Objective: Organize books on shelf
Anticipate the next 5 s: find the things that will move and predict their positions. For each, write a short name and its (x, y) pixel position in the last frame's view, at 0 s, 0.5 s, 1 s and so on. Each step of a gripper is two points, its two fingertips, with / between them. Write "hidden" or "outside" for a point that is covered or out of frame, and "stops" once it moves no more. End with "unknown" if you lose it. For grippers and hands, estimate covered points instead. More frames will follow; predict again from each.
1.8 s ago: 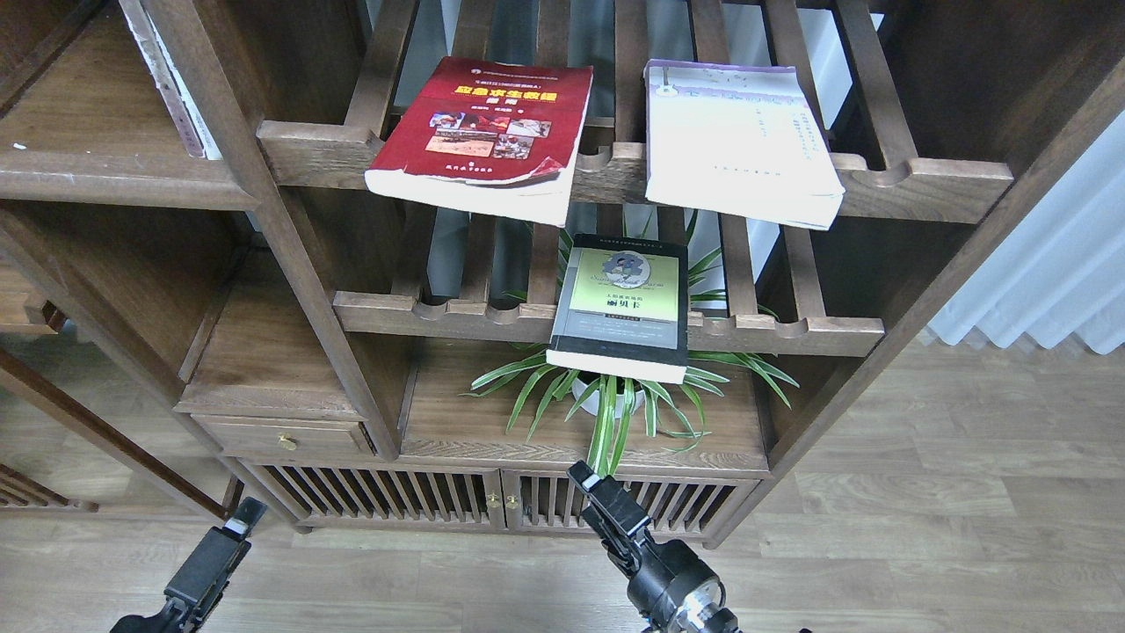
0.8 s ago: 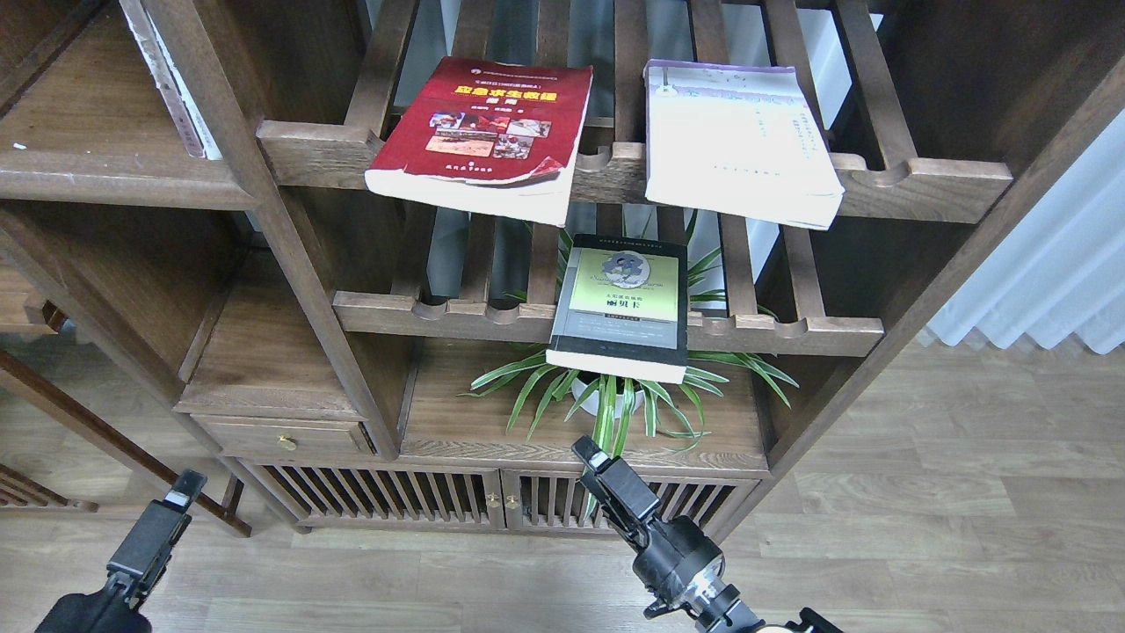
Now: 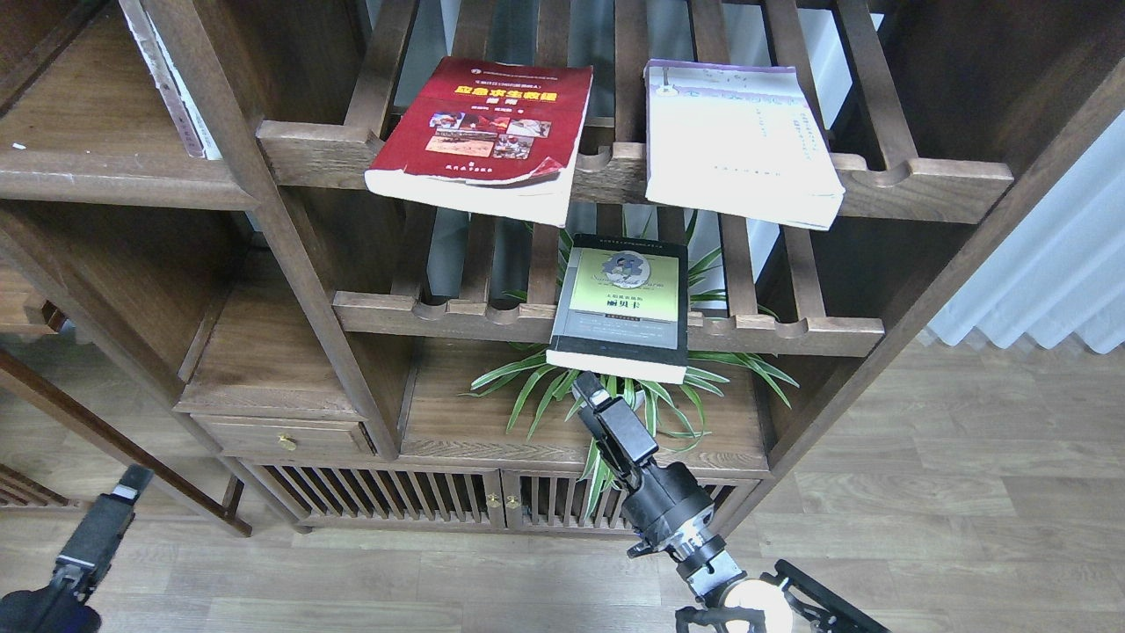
green and black book: (621, 308) (621, 307) (621, 304) (632, 305) (650, 310) (623, 364) (602, 440) (542, 508) (501, 538) stops
left gripper: (139, 469)/(134, 487) (126, 467)/(123, 483) (124, 466)/(120, 482) (119, 465)/(115, 480) (112, 462)/(109, 478) (136, 457)/(131, 474) (211, 483)/(207, 499) (287, 519)/(283, 538) (345, 523)/(341, 560) (397, 522)/(394, 567) (434, 524)/(425, 555)
right gripper: (585, 378)/(582, 404) (598, 338)/(593, 373) (605, 323)/(606, 355) (619, 325)/(621, 356) (635, 342)/(635, 371) (608, 416)/(610, 446) (584, 482)/(587, 511) (526, 559)/(528, 584) (490, 603)/(490, 623) (484, 610)/(482, 629) (483, 610)/(482, 629)

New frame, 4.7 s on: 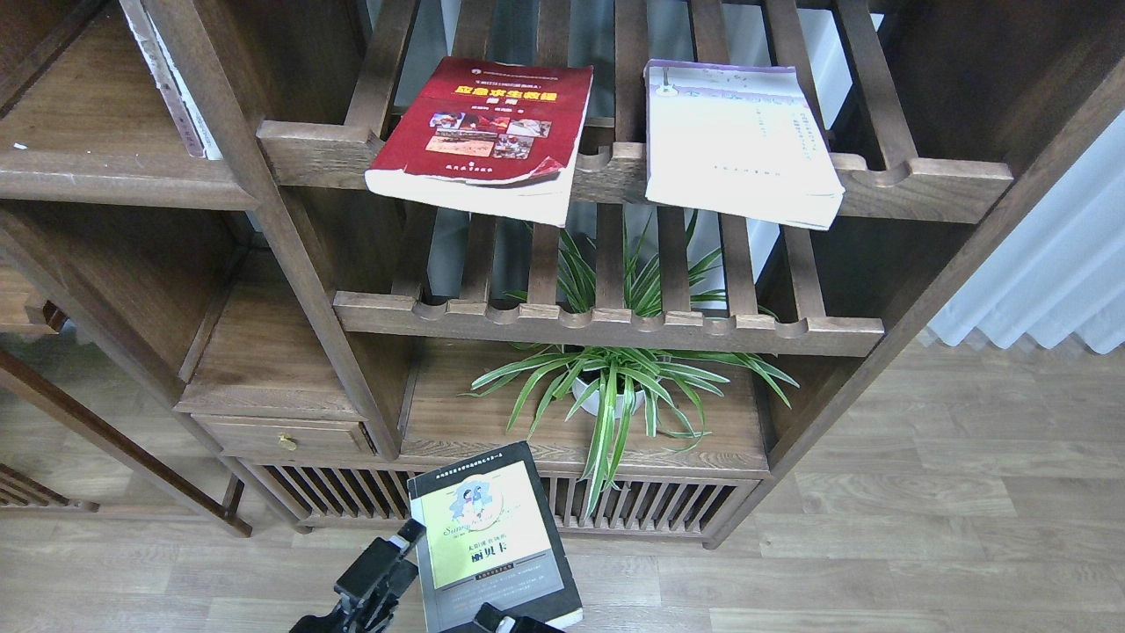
green and black book: (494, 542) (494, 542) (494, 545) (464, 542) (381, 528) (219, 476) (68, 313) (3, 179) (3, 66) (21, 7) hidden
left gripper: (415, 524)/(411, 568) (443, 524)/(432, 549) (444, 526)/(434, 549) (416, 525)/(406, 546) (338, 518)/(329, 538) (178, 468)/(171, 487) outside outside outside outside outside
right gripper: (483, 610)/(482, 629) (483, 610)/(482, 629) (483, 610)/(480, 629) (486, 607)/(483, 630) (492, 598)/(494, 629) (510, 577)/(519, 612) stops

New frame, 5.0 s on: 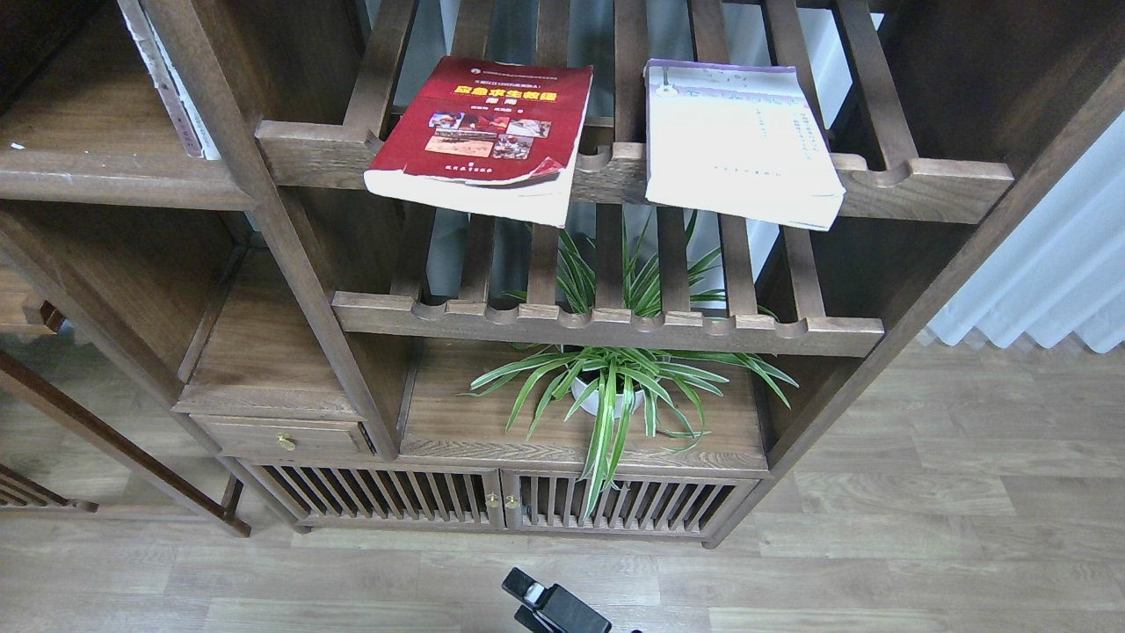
green and black book: hidden hidden (102, 4) (134, 56) (147, 66) stops
left gripper: outside outside outside outside outside outside outside (39, 249)/(25, 270) (26, 260)/(14, 280) (20, 258)/(8, 278) (9, 253)/(2, 269)
right gripper: (510, 577)/(519, 612) (511, 574)/(520, 609) (512, 573)/(520, 608) (512, 573)/(520, 608) (532, 535)/(534, 573) (567, 464)/(559, 504) (606, 398)/(586, 433) (641, 326)/(605, 355) (675, 239)/(628, 267) (701, 193)/(655, 228) (751, 144)/(724, 208)

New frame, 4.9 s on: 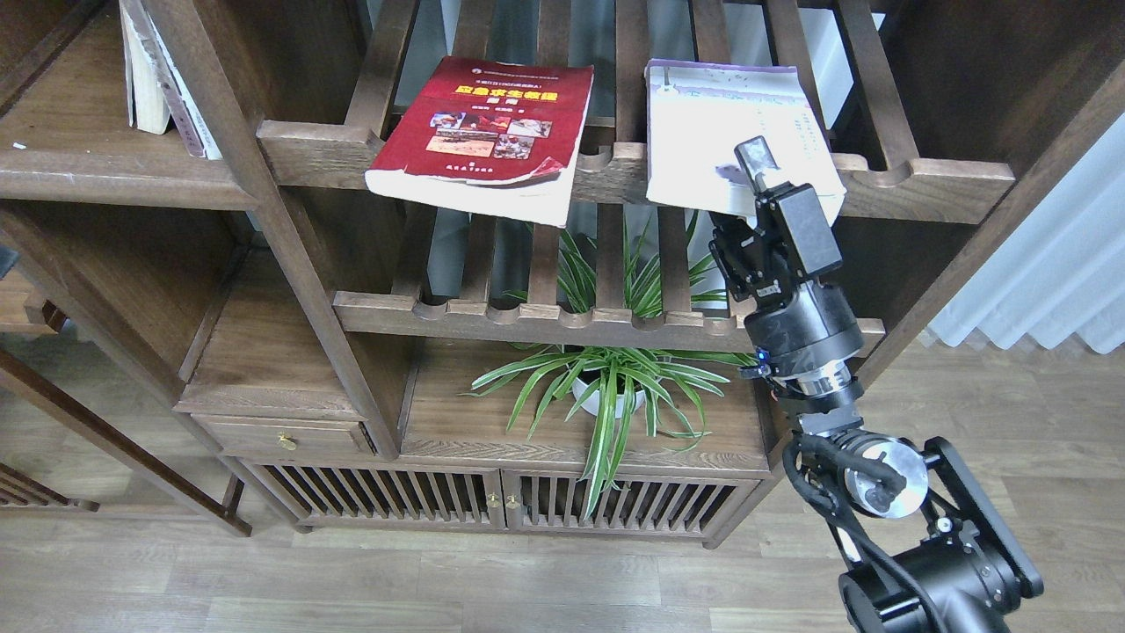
white and lavender book: (740, 142) (738, 141) (745, 138) (674, 244) (573, 392) (521, 474) (486, 505) (469, 513) (457, 509) (370, 479) (187, 392)
left gripper: (9, 253)/(2, 269) outside outside (25, 325)/(16, 362) (166, 409)/(163, 452) (273, 452)/(276, 500) (365, 475)/(365, 525) (424, 486)/(414, 519) (434, 484)/(421, 506) (353, 456)/(342, 476) (163, 364)/(153, 383)
right gripper: (751, 144)/(721, 211) (751, 144)/(733, 197) (751, 173)/(736, 220) (670, 321)/(664, 363) (578, 449)/(581, 487) (530, 522)/(538, 555) (497, 555)/(507, 585) (482, 564)/(494, 594) (478, 563)/(489, 594) (487, 556)/(491, 588) (502, 545)/(498, 579)

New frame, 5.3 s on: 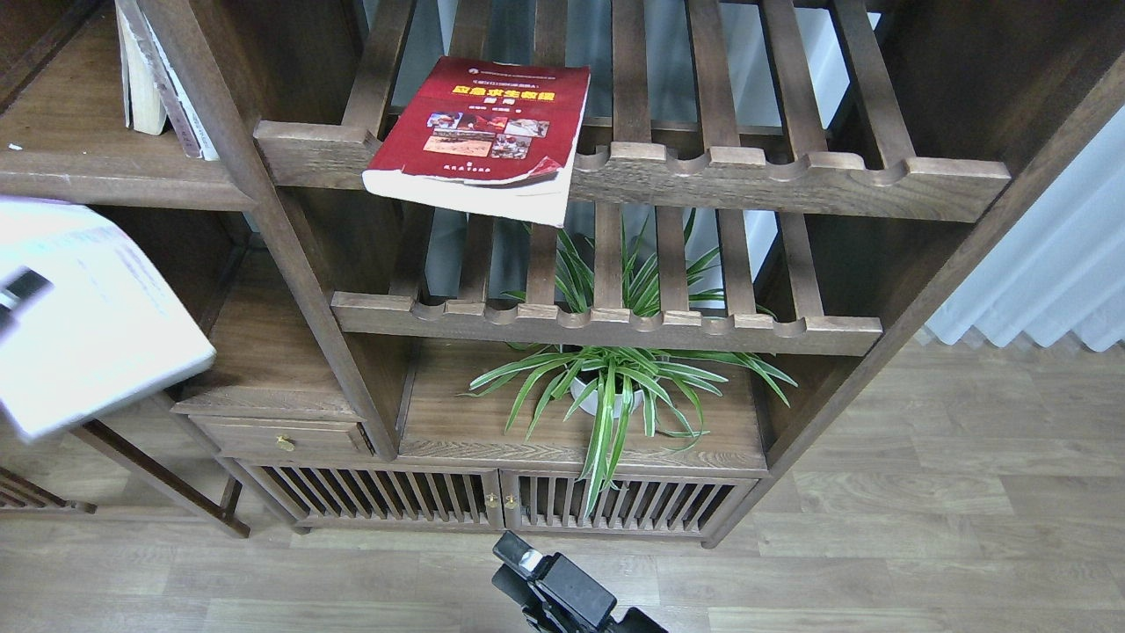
white and lavender book: (79, 316) (8, 137) (3, 26) (7, 5) hidden hidden (77, 62) stops
left gripper: (40, 278)/(32, 297) outside outside outside outside outside outside outside outside (27, 288)/(16, 318) (44, 320)/(35, 359)
right gripper: (503, 543)/(499, 577) (505, 541)/(500, 575) (508, 538)/(503, 571) (510, 533)/(504, 566) (516, 523)/(509, 558) (521, 516)/(514, 551) (530, 500)/(521, 535) (541, 450)/(530, 483) (534, 386)/(521, 415) (516, 322)/(505, 348) (456, 260)/(458, 285)

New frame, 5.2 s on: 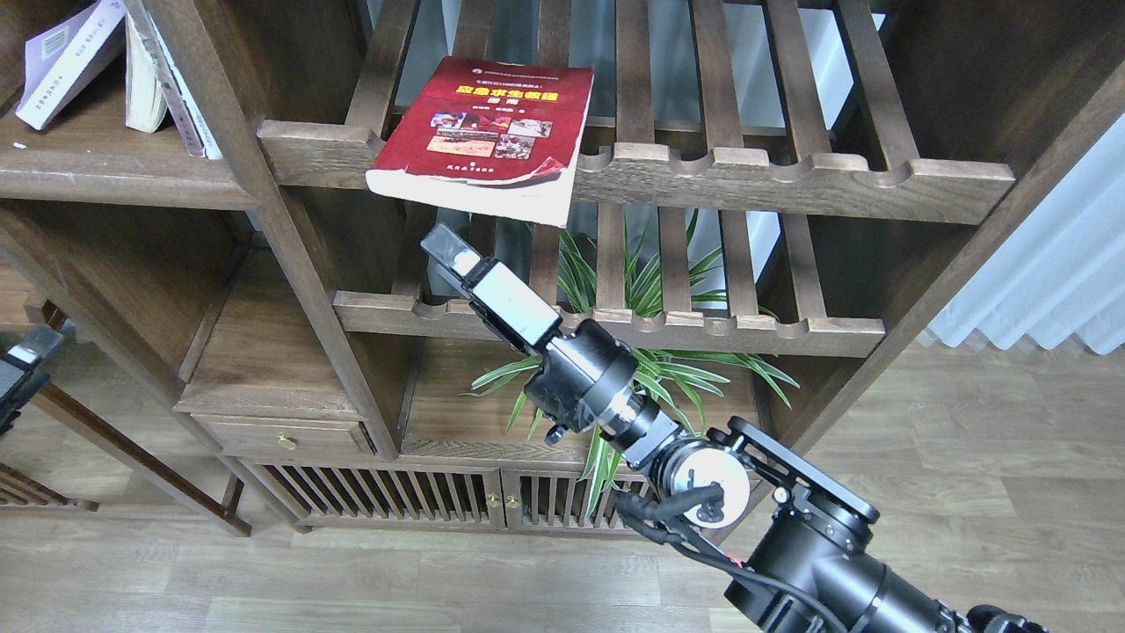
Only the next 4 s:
red book: (482, 139) (482, 139) (484, 135) (491, 107) (502, 140) (507, 278) (492, 363) (470, 424) (452, 472)
left gripper: (51, 332)/(42, 375) (42, 329)/(34, 373) (33, 327)/(26, 371) (23, 324)/(16, 369) (21, 327)/(18, 376) (137, 366)/(140, 413) (221, 387)/(225, 433) (282, 400)/(288, 446) (358, 421)/(361, 470)
right gripper: (432, 236)/(439, 260) (437, 191)/(443, 227) (452, 150)/(458, 192) (476, 143)/(483, 181) (495, 199)/(501, 234) (503, 340)/(508, 378) (489, 423)/(496, 458) (469, 481)/(477, 510) (451, 527)/(461, 552)

